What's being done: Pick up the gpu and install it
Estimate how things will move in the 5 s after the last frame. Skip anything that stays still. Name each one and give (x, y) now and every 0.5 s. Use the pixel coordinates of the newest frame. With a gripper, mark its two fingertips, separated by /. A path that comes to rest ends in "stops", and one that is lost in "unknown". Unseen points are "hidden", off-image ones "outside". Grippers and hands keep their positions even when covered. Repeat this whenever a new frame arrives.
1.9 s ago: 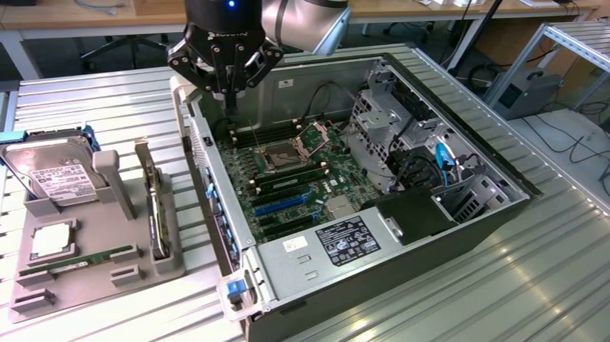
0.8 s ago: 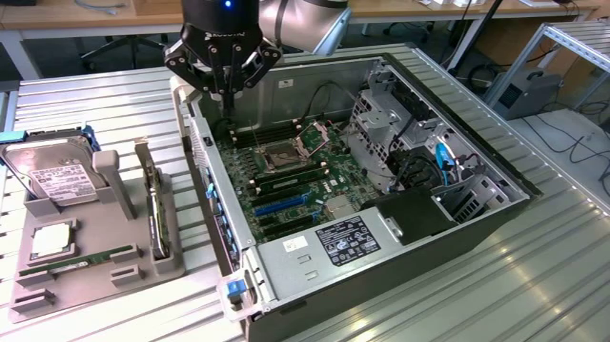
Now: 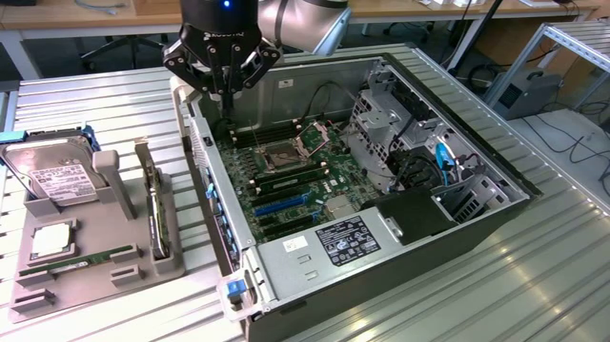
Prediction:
gripper: (227, 112)/(227, 112) (226, 112)/(226, 112) (225, 112)/(225, 112) (224, 112)/(224, 112) (223, 113)/(223, 113) (222, 113)/(221, 113) (220, 113)/(220, 113) (219, 114)/(218, 114) stops

